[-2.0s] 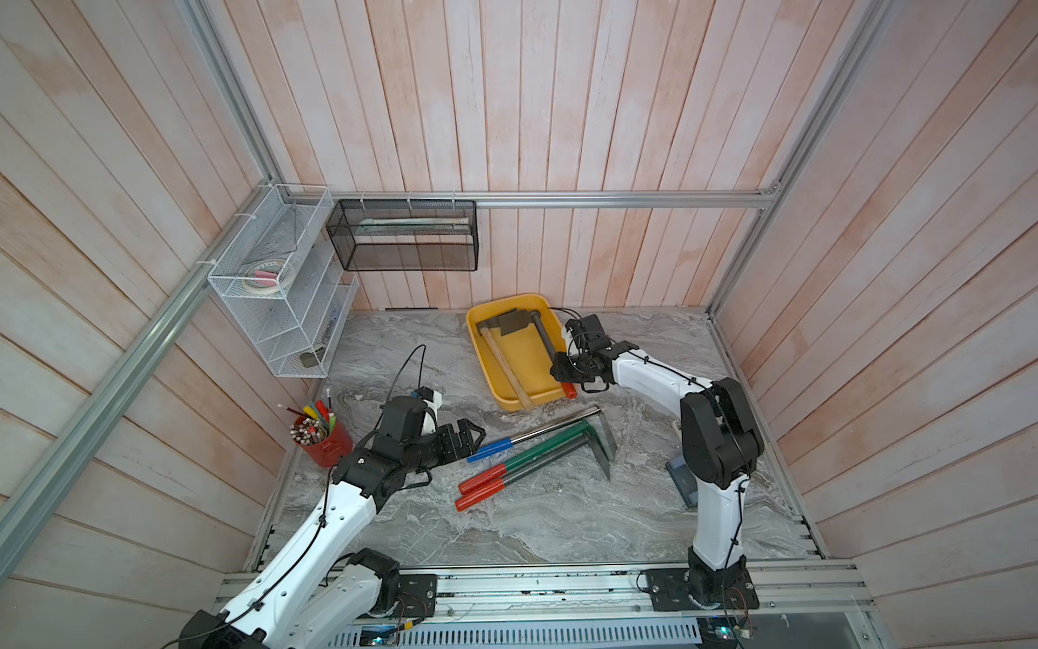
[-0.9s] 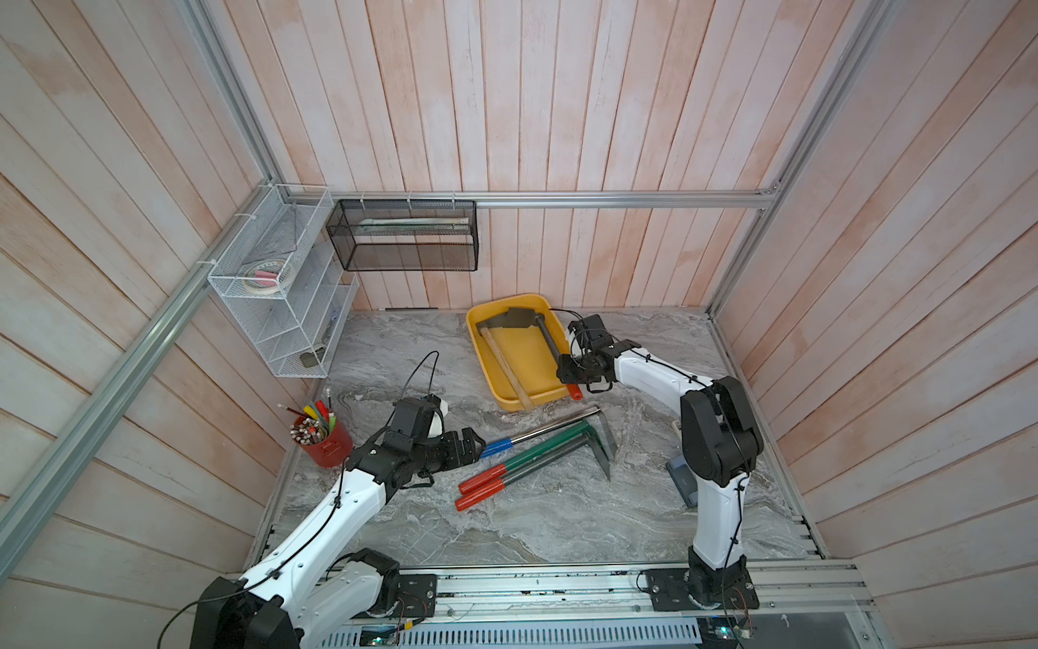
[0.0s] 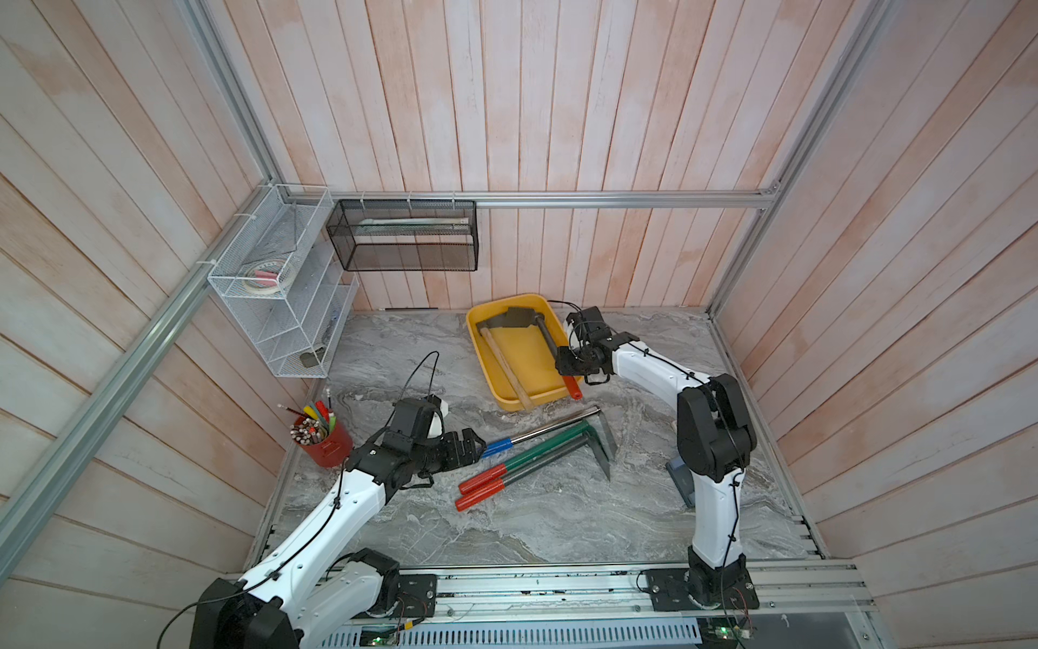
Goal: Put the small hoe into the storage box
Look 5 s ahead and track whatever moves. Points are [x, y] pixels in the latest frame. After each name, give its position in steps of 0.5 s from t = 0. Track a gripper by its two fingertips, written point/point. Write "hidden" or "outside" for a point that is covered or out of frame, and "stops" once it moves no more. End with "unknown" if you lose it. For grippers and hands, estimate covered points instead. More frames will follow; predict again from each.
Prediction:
robot's left gripper: [450, 458]/[485, 447] [450, 457]/[485, 447] [453, 459]/[488, 449] [465, 467]/[500, 461] [475, 476]/[509, 475] [480, 480]/[514, 483] [486, 484]/[514, 490] [488, 482]/[514, 489] [495, 493]/[519, 501] [492, 491]/[516, 501] [500, 488]/[519, 497]
robot's right gripper: [554, 366]/[565, 366] [553, 360]/[562, 360] [551, 361]/[568, 360] [556, 358]/[585, 357] [572, 364]/[603, 365] [585, 391]/[616, 392] [589, 398]/[619, 401] [589, 404]/[618, 406] stops

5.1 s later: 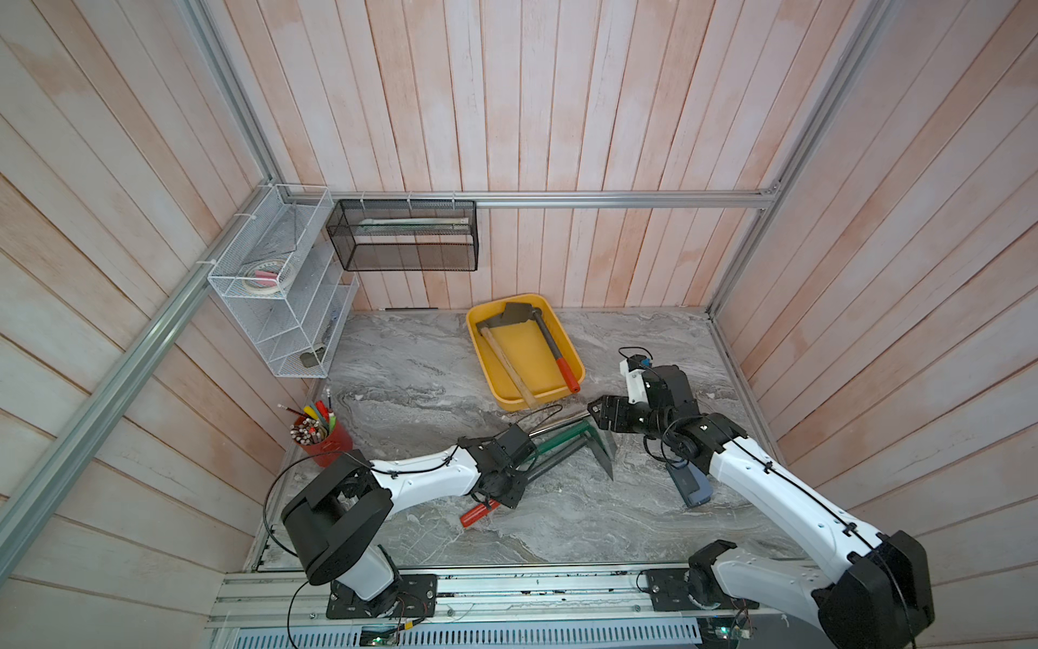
robot's left gripper: [501, 488]/[518, 496] [504, 488]/[518, 497] [507, 489]/[517, 496] [511, 492]/[519, 498] [511, 490]/[519, 496] [513, 489]/[521, 494] [516, 489]/[524, 494] [519, 487]/[527, 493] [523, 486]/[531, 491] [525, 487]/[534, 492] [532, 492]/[540, 497]
robot's right gripper: [588, 407]/[616, 409] [588, 407]/[616, 409] [588, 407]/[615, 410] [586, 411]/[613, 413] [582, 422]/[607, 426] [568, 442]/[590, 448] [557, 457]/[573, 465] [550, 469]/[563, 479] [540, 465]/[551, 478] [534, 466]/[543, 479] [533, 469]/[539, 478]

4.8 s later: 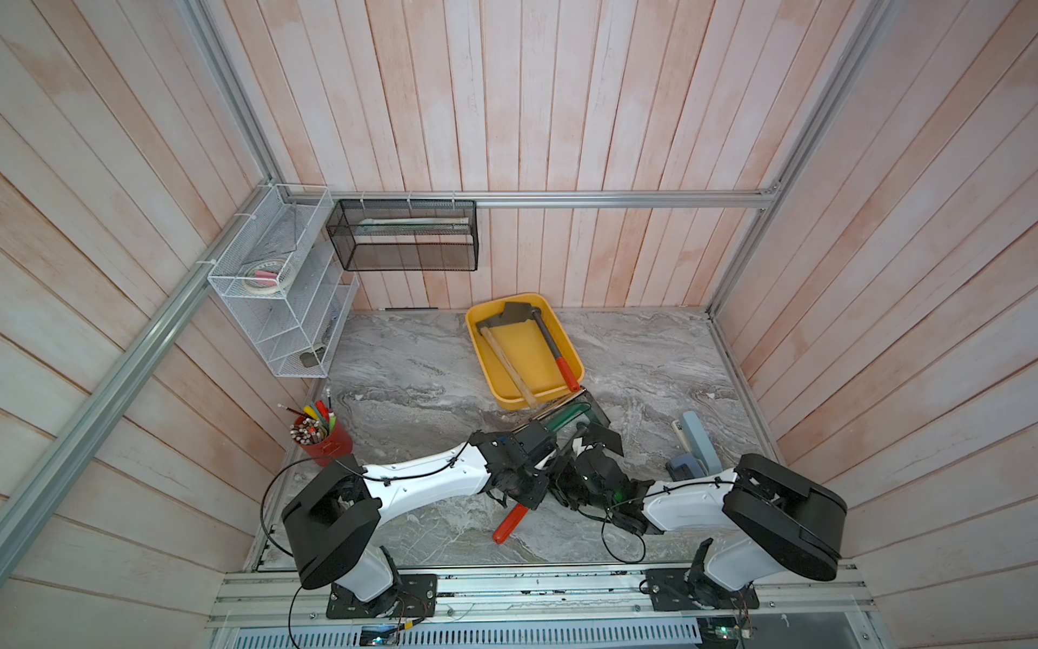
grey hoe with red grip: [556, 471] [560, 471] [570, 469] [582, 463] [586, 459] [586, 457] [582, 455] [578, 453] [568, 441] [555, 425] [544, 410]
robot's left gripper: [531, 491]/[540, 496] [535, 491]/[543, 496] [536, 487]/[555, 498] [540, 494]/[559, 506] [547, 497]/[563, 507] [555, 503]/[564, 509] [552, 496]/[562, 502] [546, 488]/[555, 494] [540, 478]/[550, 483] [525, 465]/[535, 469] [523, 451]/[533, 453]
robot's right gripper: [533, 468]/[541, 480] [537, 467]/[541, 474] [548, 462]/[553, 469] [561, 460]/[566, 466] [564, 455]/[569, 461] [565, 454]/[570, 460] [568, 446]/[574, 454] [568, 444]/[576, 454] [575, 437]/[588, 451] [581, 435]/[599, 450] [583, 431]/[604, 445]

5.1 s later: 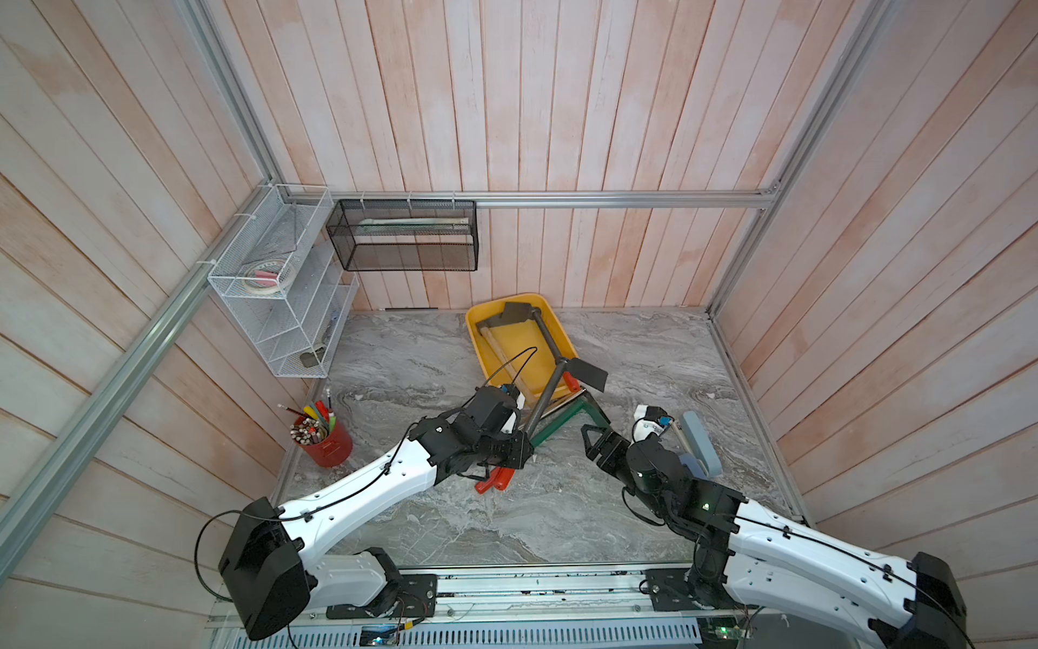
grey hoe with red grip: [543, 407] [531, 387] [518, 366] [505, 356] [491, 348] [488, 339] [487, 335] [485, 330] [486, 325] [489, 328] [492, 331]
robot's left gripper: [522, 449]/[532, 450] [519, 430]/[530, 429] [514, 409]/[525, 406] [504, 395]/[514, 391] [492, 384]/[501, 379] [490, 375]/[499, 369] [494, 363]/[502, 357] [494, 361]/[502, 355] [496, 357]/[504, 350] [497, 359]/[505, 353] [503, 362]/[510, 356]
robot's right gripper: [584, 427]/[606, 442] [590, 425]/[614, 439] [591, 424]/[614, 438] [593, 422]/[615, 437] [593, 422]/[616, 436] [593, 422]/[616, 436] [597, 420]/[618, 434] [601, 422]/[621, 437] stops

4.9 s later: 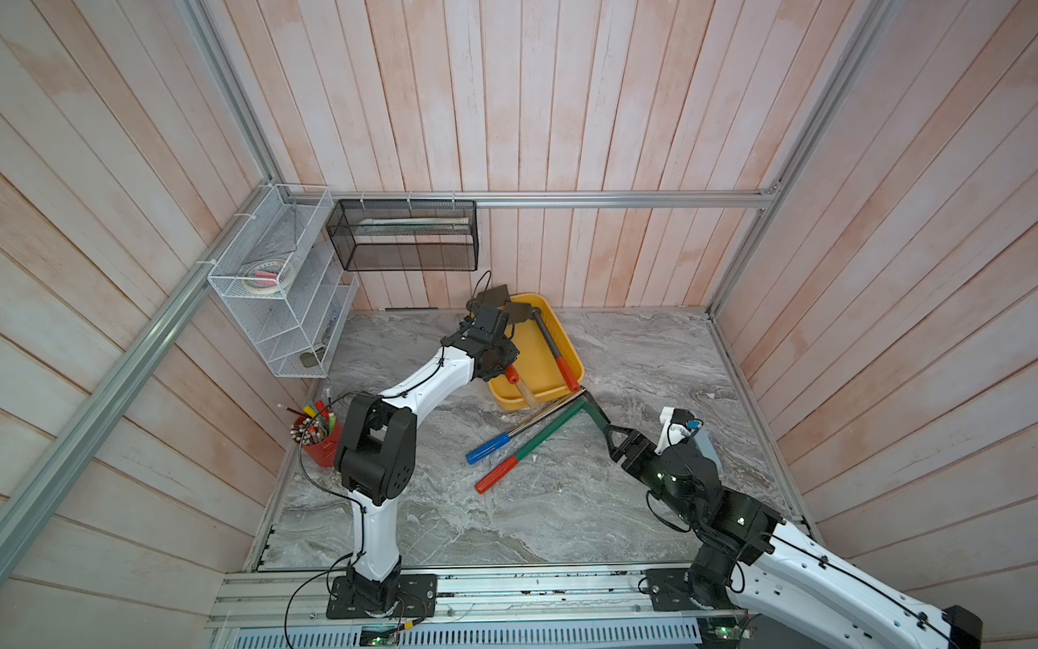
grey hoe with red grip: [491, 329] [495, 337] [496, 341] [494, 339] [493, 339] [500, 348] stops
robot's left gripper: [503, 361]/[510, 354] [505, 368]/[512, 361] [506, 371]/[513, 365] [504, 371]/[511, 364] [503, 371]/[510, 364] [499, 373]/[510, 363] [498, 374]/[511, 362] [495, 379]/[517, 360] [490, 377]/[517, 357] [486, 377]/[516, 362] [480, 401]/[511, 390]

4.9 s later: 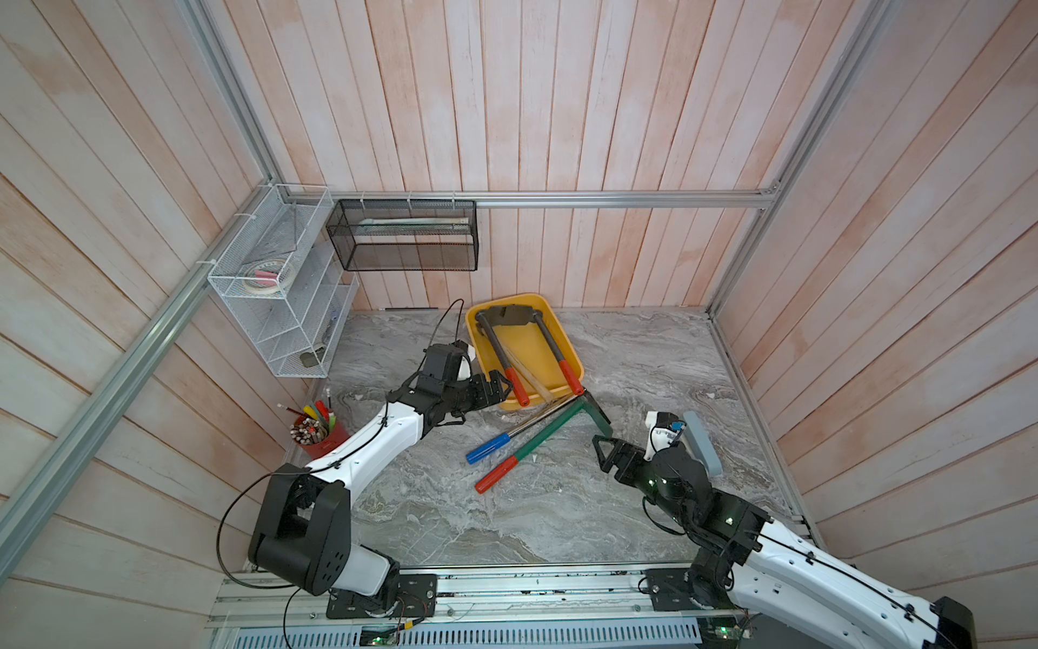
robot's left gripper: [481, 398]/[512, 387] [474, 418]/[505, 410] [482, 435]/[512, 433] [489, 454]/[520, 456] [496, 469]/[522, 472] [505, 474]/[530, 478] [508, 469]/[530, 474] [511, 468]/[528, 474] [514, 470]/[527, 476] [519, 478]/[529, 483] [523, 480]/[532, 485]
robot's right gripper: [595, 438]/[622, 448] [590, 437]/[617, 447] [584, 438]/[611, 447] [582, 437]/[609, 446] [581, 438]/[607, 447] [581, 438]/[607, 447] [582, 437]/[607, 446] [583, 435]/[608, 445] [583, 435]/[608, 445] [582, 437]/[606, 449] [579, 443]/[602, 457]

